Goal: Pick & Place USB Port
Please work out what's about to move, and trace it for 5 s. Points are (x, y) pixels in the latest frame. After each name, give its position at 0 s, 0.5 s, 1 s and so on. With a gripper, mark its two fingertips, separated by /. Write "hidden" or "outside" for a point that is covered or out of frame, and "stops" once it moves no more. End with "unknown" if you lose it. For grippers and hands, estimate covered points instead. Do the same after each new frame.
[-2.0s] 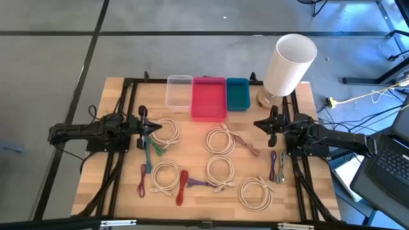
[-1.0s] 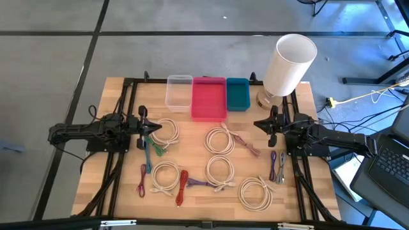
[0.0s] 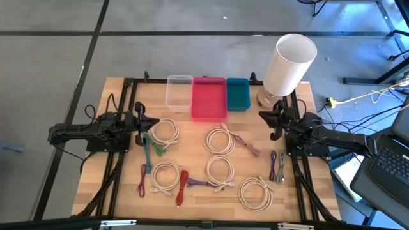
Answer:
robot's left gripper: (160, 120)/(160, 120) (156, 110)/(157, 111) (153, 104)/(154, 105) (154, 105)/(155, 106) stops
robot's right gripper: (259, 113)/(260, 111) (262, 112)/(262, 111) (250, 133)/(251, 132) (246, 142)/(246, 141) (238, 140)/(239, 139) (246, 146)/(247, 143) (245, 149)/(248, 144) (247, 146)/(248, 145) (259, 141)/(259, 140) (236, 118)/(236, 117) (226, 81)/(227, 81)

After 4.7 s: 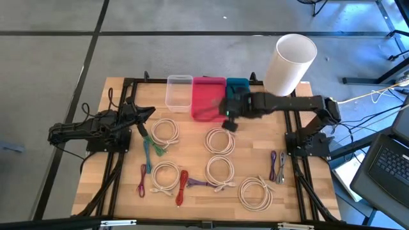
pink bundled cable: hidden hidden (241, 78) (238, 85) (235, 92) (233, 96) stops
robot's left gripper: (155, 108)/(156, 109) (156, 108)/(156, 109) (156, 108)/(156, 109) (156, 111)/(157, 112) (157, 114)/(158, 115) (157, 113)/(158, 114) (157, 113)/(158, 114) (158, 116)/(159, 117) (146, 94)/(147, 95) (150, 99)/(151, 100) (149, 98)/(150, 99)
robot's right gripper: (228, 105)/(228, 104) (233, 72)/(233, 72) (238, 74)/(239, 74) (237, 88)/(238, 88) (233, 92)/(234, 92) (230, 97)/(233, 96) (233, 88)/(238, 86) (237, 102)/(242, 98) (246, 127)/(251, 126) (244, 148)/(251, 148) (235, 174)/(241, 171)

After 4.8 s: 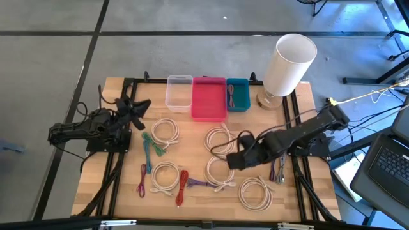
dark purple bundled cable: (273, 166) (273, 166) hidden hidden hidden hidden (221, 111) (214, 110) (209, 110) stops
robot's left gripper: (151, 100)/(151, 101) (148, 98)/(148, 98) (150, 101)/(150, 101) (150, 102)/(150, 103) (150, 101)/(150, 102) (147, 103)/(147, 104) (143, 101)/(142, 102) (161, 102)/(158, 107) (192, 105)/(190, 112) (202, 109)/(198, 116) (208, 112)/(204, 119)
robot's right gripper: (239, 165)/(245, 164) (246, 166)/(251, 163) (264, 165)/(271, 165) (270, 166)/(276, 166) (269, 168)/(275, 168) (263, 159)/(263, 159) (229, 121)/(229, 121) (212, 113)/(212, 113) (208, 115)/(208, 115) stops

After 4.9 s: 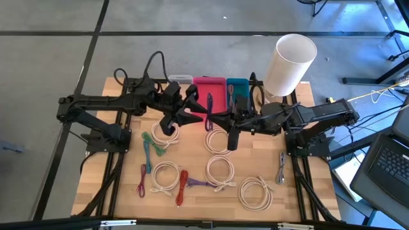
dark purple bundled cable: (209, 112) (209, 114) (208, 113) (206, 112) (203, 113) (197, 110) (181, 103) (181, 75) (179, 72) (179, 84) (183, 90)
robot's left gripper: (208, 112)/(203, 119) (207, 98)/(205, 105) (207, 106)/(203, 112) (207, 105)/(200, 115) (210, 107)/(206, 115) (206, 114)/(205, 114) (184, 101)/(184, 101) (180, 75)/(180, 75) (182, 70)/(183, 70) (183, 84)/(183, 84) (184, 89)/(184, 89)
robot's right gripper: (208, 116)/(208, 116) (208, 118)/(208, 118) (208, 117)/(208, 117) (207, 115)/(207, 115) (202, 117)/(202, 117) (202, 119)/(203, 116) (239, 113)/(246, 106) (252, 117)/(258, 111) (253, 122)/(258, 116) (254, 126)/(259, 121) (254, 127)/(259, 120)

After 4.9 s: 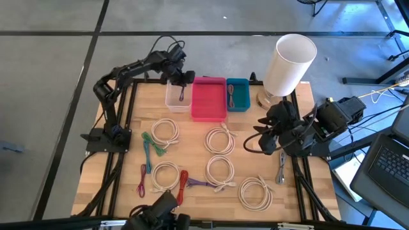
gray bundled cable: (281, 168) (281, 168) (281, 168) (281, 168) (281, 168) hidden (281, 168) (281, 168) (281, 168) (270, 151) (257, 131)
robot's left gripper: (185, 87)/(186, 87) (183, 92)/(183, 91) (182, 91)/(184, 91) (182, 85)/(186, 85) (168, 90)/(171, 93) (163, 85)/(166, 88) (168, 91)/(169, 94) (168, 89)/(170, 92) (170, 84)/(171, 87) (170, 80)/(171, 83) (172, 81)/(173, 84)
robot's right gripper: (254, 127)/(259, 121) (254, 126)/(258, 120) (253, 127)/(258, 121) (253, 127)/(258, 121) (260, 166)/(266, 164) (269, 175)/(276, 174) (275, 162)/(281, 163) (280, 164)/(286, 164) (278, 168)/(284, 167) (279, 164)/(280, 163) (261, 124)/(262, 123)

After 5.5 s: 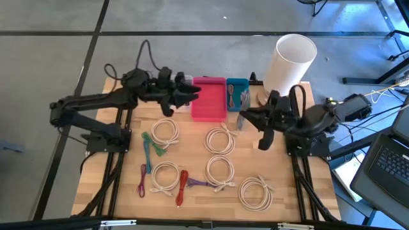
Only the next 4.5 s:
gray bundled cable: (243, 110) (226, 109) (222, 111) (221, 113) (193, 88) (192, 35) (176, 49) (170, 67) (175, 77) (180, 87)
robot's left gripper: (202, 89)/(199, 96) (224, 102)/(218, 111) (226, 108)/(224, 111) (224, 112)/(223, 112) (196, 86)/(196, 87) (194, 24)/(194, 25) (179, 52)/(179, 53) (174, 73)/(174, 73) (182, 89)/(183, 89) (183, 86)/(183, 86)
robot's right gripper: (239, 111)/(240, 110) (219, 113)/(220, 112) (219, 112)/(220, 111) (219, 116)/(220, 108) (257, 112)/(264, 105) (262, 117)/(269, 110) (261, 121)/(269, 114) (261, 127)/(269, 120) (262, 135)/(270, 128) (263, 138)/(271, 130)

